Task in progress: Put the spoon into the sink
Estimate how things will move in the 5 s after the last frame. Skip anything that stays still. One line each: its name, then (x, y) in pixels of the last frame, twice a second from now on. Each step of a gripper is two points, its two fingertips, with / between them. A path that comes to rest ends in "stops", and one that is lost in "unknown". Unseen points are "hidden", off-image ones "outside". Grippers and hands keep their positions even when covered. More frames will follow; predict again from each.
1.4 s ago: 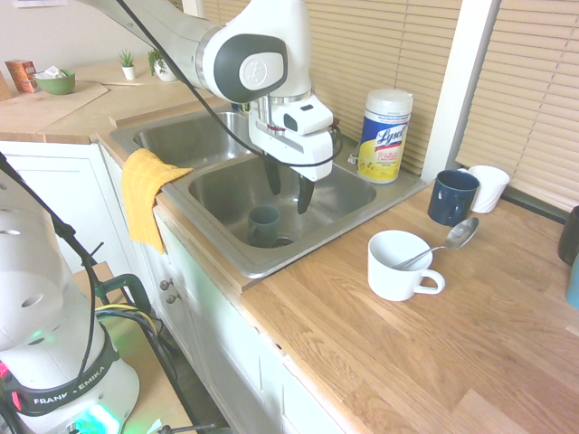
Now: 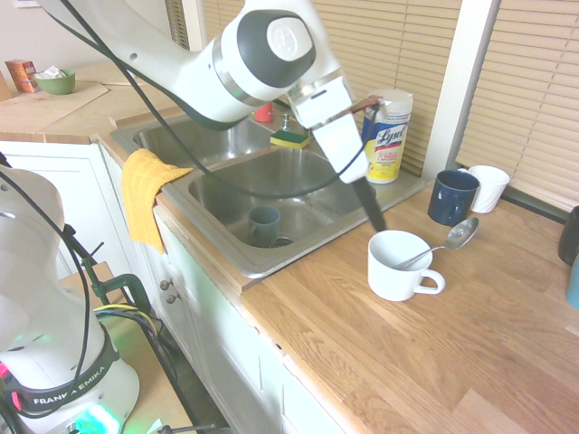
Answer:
metal spoon: (434, 248) (434, 248) (434, 248) (435, 249) (436, 251) (441, 251) (444, 246) (448, 214) (390, 131) (348, 118) (327, 160)
robot gripper: (375, 223)/(382, 231) (420, 240)/(428, 249) (429, 243)/(437, 253) (431, 246)/(441, 259) (434, 252)/(445, 267) (444, 256)/(449, 263) (451, 252)/(454, 256) (457, 221)/(459, 224) (397, 129)/(400, 132) (354, 113)/(357, 115) (331, 156)/(334, 158)

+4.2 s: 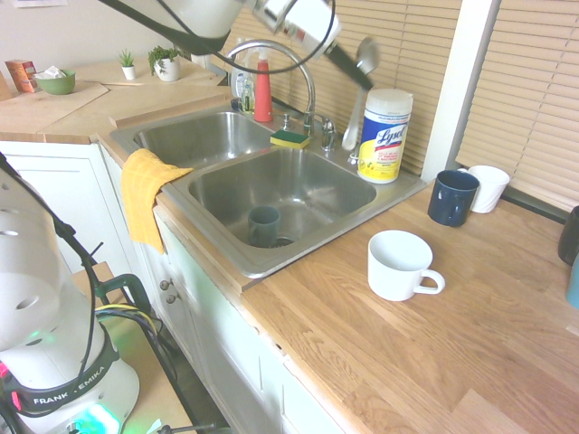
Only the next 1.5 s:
metal spoon: (360, 93) (339, 135) (319, 177) (299, 216)
robot gripper: (367, 87)/(370, 89) (345, 130)/(348, 132) (322, 174)/(325, 176) (300, 214)/(304, 216)

